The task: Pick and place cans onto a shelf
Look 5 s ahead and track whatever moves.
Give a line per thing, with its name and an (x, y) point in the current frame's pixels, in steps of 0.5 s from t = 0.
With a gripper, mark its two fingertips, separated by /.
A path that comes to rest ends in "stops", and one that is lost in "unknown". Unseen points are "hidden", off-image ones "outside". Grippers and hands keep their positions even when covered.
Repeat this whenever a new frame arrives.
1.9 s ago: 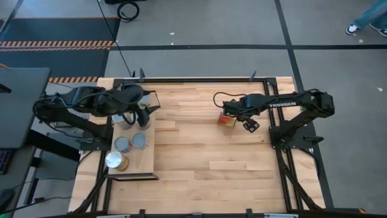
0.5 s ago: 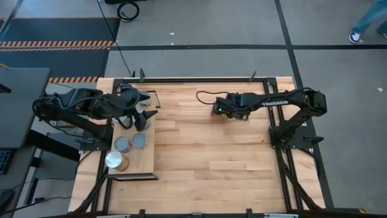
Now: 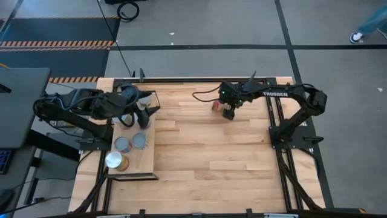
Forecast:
orange-labelled tin can: (221, 107) (219, 102) (218, 104) (222, 120) (218, 154) (208, 168) (201, 164) (193, 160) stops
robot's left gripper: (152, 94)/(160, 108) (162, 89)/(172, 100) (167, 94)/(177, 105) (163, 95)/(171, 109) (160, 103)/(164, 122) (159, 117)/(160, 137) (157, 123)/(158, 142) (169, 137)/(168, 158) (185, 148)/(188, 164) (185, 152)/(183, 167) (187, 150)/(185, 164)
robot's right gripper: (225, 114)/(230, 102) (220, 110)/(224, 98) (219, 113)/(226, 104) (220, 125)/(229, 121) (211, 160)/(223, 160) (200, 182)/(214, 183) (193, 172)/(207, 172) (197, 156)/(203, 146) (222, 141)/(227, 128) (220, 146)/(226, 134) (219, 145)/(225, 134)

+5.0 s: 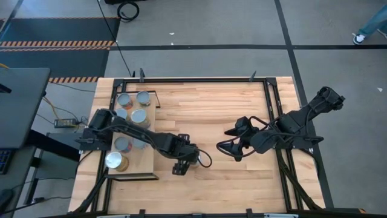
orange-labelled tin can: (193, 160) (201, 161) (208, 163) (215, 164) (210, 167) (207, 166) (189, 163) (156, 161) (141, 158) (137, 156) (138, 157)
robot's left gripper: (187, 150)/(185, 164) (199, 154)/(198, 168) (211, 156)/(210, 171) (213, 158)/(212, 172) (214, 158)/(213, 173) (211, 158)/(209, 172) (197, 151)/(196, 166) (157, 151)/(153, 168) (146, 150)/(144, 166) (140, 147)/(140, 163) (140, 149)/(142, 165)
robot's right gripper: (219, 145)/(225, 134) (219, 147)/(225, 135) (220, 149)/(225, 137) (237, 160)/(243, 147) (219, 168)/(226, 157) (222, 168)/(229, 156) (227, 150)/(234, 139) (223, 136)/(232, 128) (219, 127)/(229, 121) stops

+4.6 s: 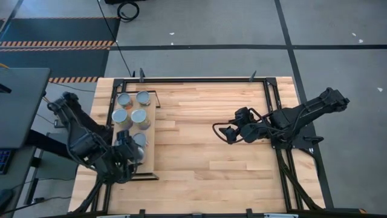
robot's left gripper: (140, 147)/(141, 163) (140, 149)/(142, 164) (143, 150)/(143, 167) (142, 150)/(141, 169) (144, 154)/(134, 176) (157, 159)/(145, 179) (166, 166)/(150, 182) (166, 139)/(148, 154) (143, 95)/(133, 116) (129, 70)/(131, 94) (153, 95)/(149, 119)
robot's right gripper: (219, 129)/(229, 122) (219, 129)/(229, 122) (218, 130)/(228, 123) (218, 130)/(228, 123) (215, 130)/(223, 120) (214, 132)/(215, 115) (213, 136)/(213, 119) (210, 124)/(211, 107) (204, 109)/(206, 93) (204, 101)/(205, 94) (209, 101)/(210, 97)

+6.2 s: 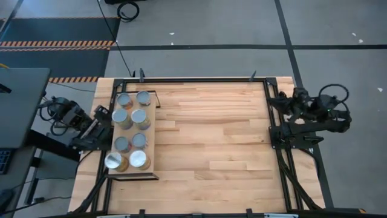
robot's left gripper: (109, 131)/(94, 150) (105, 141)/(85, 156) (81, 151)/(57, 158) (67, 164)/(48, 163) (70, 155)/(55, 162) (115, 125)/(98, 142) (121, 126)/(107, 144) stops
robot's right gripper: (265, 100)/(265, 99) (261, 99)/(260, 99) (252, 103)/(252, 102) stops

